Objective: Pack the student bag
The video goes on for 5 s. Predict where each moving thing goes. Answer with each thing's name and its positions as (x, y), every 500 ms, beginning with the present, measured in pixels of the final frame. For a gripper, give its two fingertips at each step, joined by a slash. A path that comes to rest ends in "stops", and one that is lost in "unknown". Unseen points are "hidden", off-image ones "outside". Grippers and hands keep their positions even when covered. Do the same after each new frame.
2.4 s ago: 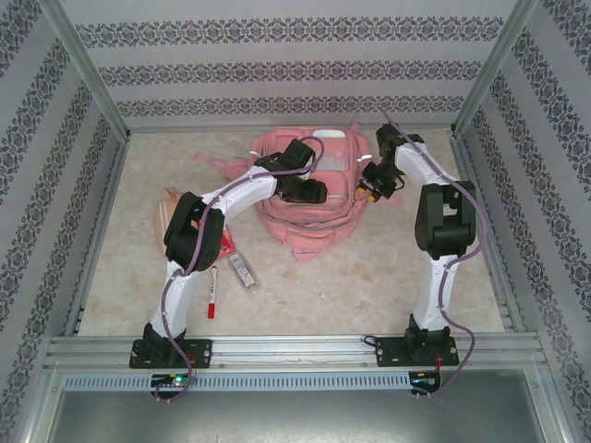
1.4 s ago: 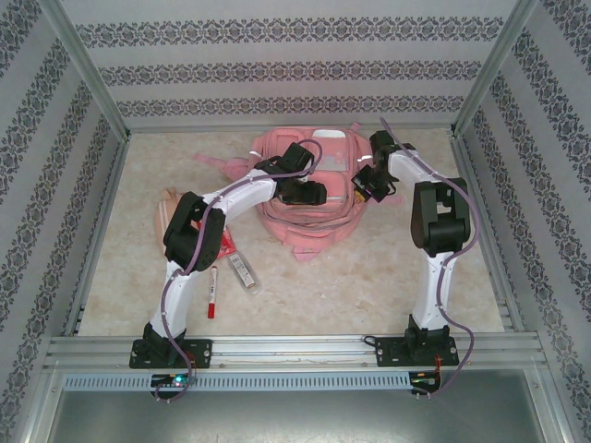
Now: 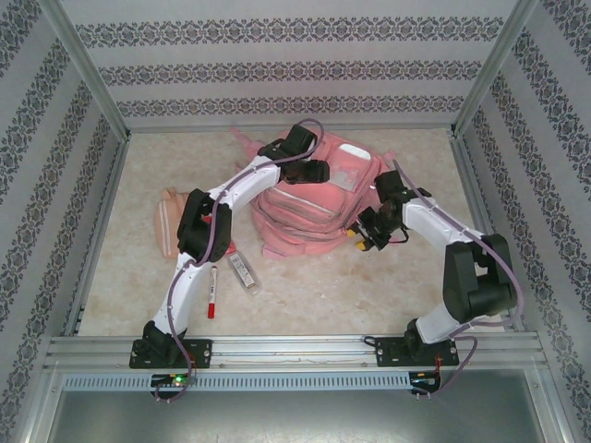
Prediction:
pink backpack: (314, 197) (313, 194) (312, 192) (311, 191) (312, 191) (312, 191) (312, 191) (309, 190) (307, 190) stops
robot's left gripper: (306, 176)/(323, 176) (323, 219)/(343, 217) (337, 242)/(355, 239) (336, 234)/(349, 231) (334, 237)/(349, 230) (338, 224)/(349, 218) (334, 230)/(344, 223) (342, 232)/(342, 231) (334, 218)/(334, 218) (331, 218)/(331, 218) (322, 222)/(322, 222)
robot's right gripper: (350, 236)/(356, 244) (368, 203)/(378, 206) (355, 180)/(366, 184) (357, 186)/(367, 189) (360, 186)/(369, 189) (363, 186)/(371, 189) (364, 186)/(372, 189) (366, 187)/(375, 192) (334, 200)/(343, 209) (334, 206)/(337, 210) (334, 208)/(334, 208)

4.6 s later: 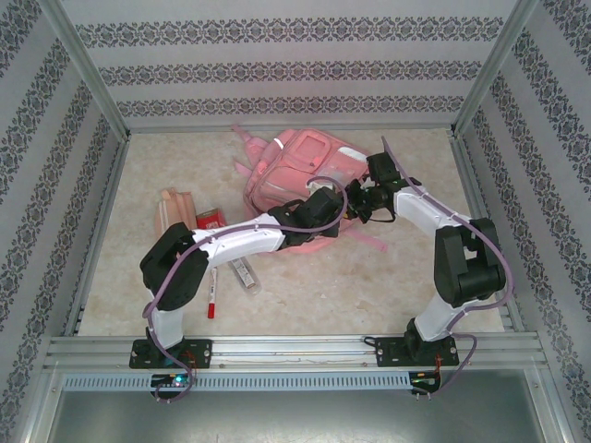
pink backpack: (305, 189) (304, 188) (321, 187) (328, 191) (335, 195) (341, 196) (345, 196) (350, 195) stops
robot's left gripper: (330, 218)/(330, 218) (316, 223)/(316, 223) (302, 223)/(302, 223) (334, 226)/(334, 226) (343, 230)/(343, 230) (324, 229)/(324, 229) (321, 222)/(321, 222) (343, 229)/(343, 229) (340, 229)/(340, 229) (328, 216)/(328, 216) (298, 212)/(298, 212)
robot's right gripper: (333, 205)/(336, 210) (336, 206)/(336, 206) (359, 198)/(359, 199) (354, 216)/(359, 226) (352, 225)/(353, 227) (366, 222)/(366, 222) (367, 218)/(371, 227) (351, 221)/(356, 232) (353, 226)/(353, 226) (354, 219)/(354, 219) (363, 217)/(366, 223)

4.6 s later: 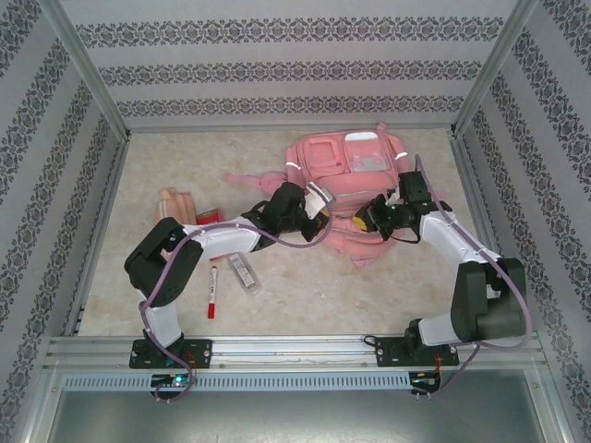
robot's left gripper: (327, 215)/(327, 215) (299, 211)/(299, 211) (336, 214)/(336, 214) (331, 223)/(331, 223) (305, 203)/(305, 203) (297, 192)/(297, 192) (274, 182)/(299, 194) (231, 188)/(264, 195) (199, 237)/(232, 230) (206, 268)/(230, 259) (208, 273)/(233, 264)
robot's right gripper: (355, 220)/(355, 220) (361, 214)/(365, 224) (345, 211)/(350, 224) (351, 220)/(351, 220) (364, 218)/(364, 218) (363, 218)/(363, 218) (365, 215)/(372, 225) (376, 192)/(409, 202) (300, 227)/(330, 220) (265, 253)/(286, 243) (280, 238)/(302, 230)

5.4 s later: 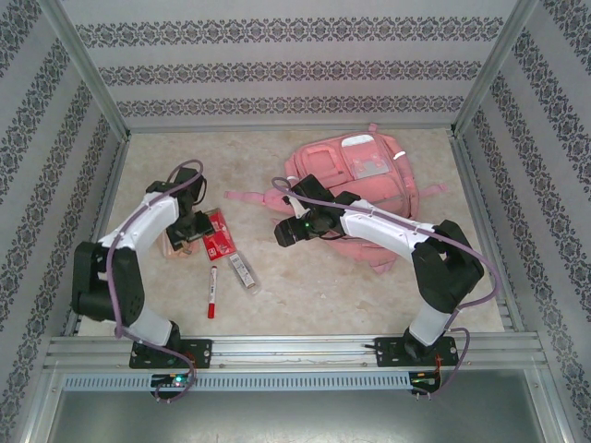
peach pencil pouch: (180, 224) (177, 222) (187, 206) (233, 200) (269, 210) (323, 196) (400, 204) (424, 218) (411, 217) (398, 217) (372, 219)
robot's left gripper: (185, 246)/(206, 237) (185, 240)/(195, 237) (193, 224)/(193, 224) (238, 216)/(239, 216) (275, 229)/(278, 230) (275, 217)/(288, 222) (318, 206)/(328, 221) (341, 214)/(346, 232) (351, 214)/(354, 230) (354, 209)/(354, 209) (331, 173)/(331, 173)
robot's right gripper: (282, 237)/(304, 229) (282, 235)/(303, 228) (278, 233)/(300, 227) (265, 187)/(286, 202) (271, 204)/(272, 205) (316, 183)/(316, 183) (423, 195)/(423, 195) (438, 218)/(438, 218) (435, 217)/(435, 217) (427, 213)/(427, 213) (377, 207)/(377, 207)

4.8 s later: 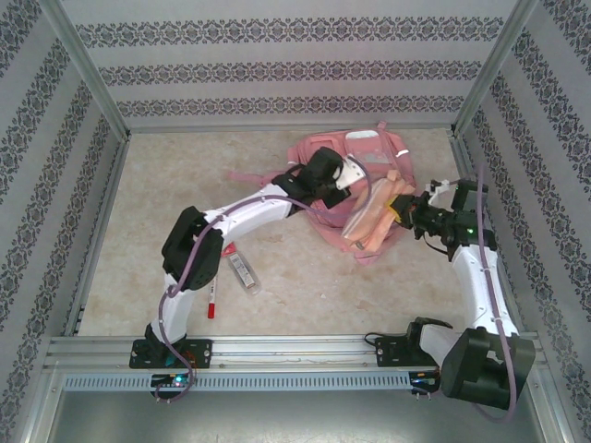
pink backpack: (354, 189) (337, 192) (339, 201) (340, 202) (340, 201) (338, 203) stops
peach pencil pouch: (377, 213) (363, 231) (353, 207) hidden hidden hidden hidden hidden hidden hidden hidden
robot's left gripper: (343, 182)/(343, 182) (333, 175)/(333, 175) (342, 181)/(342, 181) (346, 182)/(346, 182) (343, 180)/(343, 181) (331, 174)/(331, 174) (325, 173)/(325, 173) (328, 187)/(330, 189) (304, 192)/(316, 199) (220, 210)/(235, 204) (213, 234)/(215, 233)
robot's right gripper: (386, 204)/(386, 204) (370, 220)/(370, 220) (365, 194)/(365, 194) (339, 179)/(339, 179) (328, 170)/(327, 178) (331, 171)/(333, 188) (342, 184)/(346, 200) (389, 202)/(397, 218) (370, 187)/(384, 194) (286, 210)/(298, 208) (228, 203)/(238, 203)

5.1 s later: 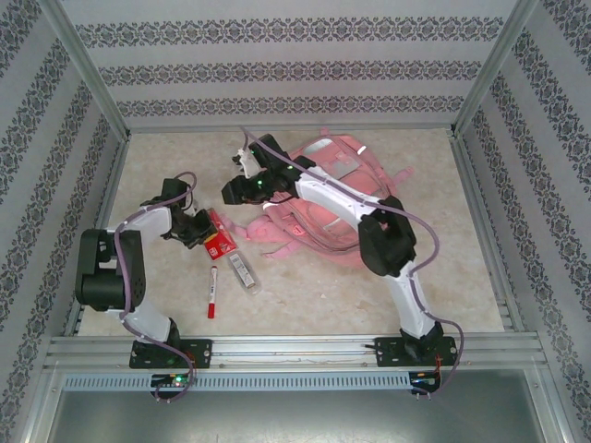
red stationery packet: (216, 234) (212, 235) (209, 237) (208, 240) (206, 241) (206, 242) (208, 240) (207, 236) (205, 231) (229, 208) (241, 205)
robot's left gripper: (213, 235)/(214, 234) (207, 239)/(207, 239) (210, 237)/(210, 237) (210, 238)/(212, 236) (197, 247)/(202, 241) (199, 249)/(200, 248) (202, 248)/(202, 248) (203, 247)/(203, 247) (192, 229)/(203, 219) (211, 216)/(217, 205) (230, 210)/(235, 199)
robot's right gripper: (225, 201)/(235, 201) (213, 203)/(221, 205) (209, 221)/(216, 222) (214, 223)/(214, 223) (213, 230)/(213, 230) (212, 227)/(220, 226) (212, 233)/(221, 233) (217, 231)/(217, 231) (215, 221)/(215, 221) (244, 196)/(244, 196) (252, 201)/(252, 201)

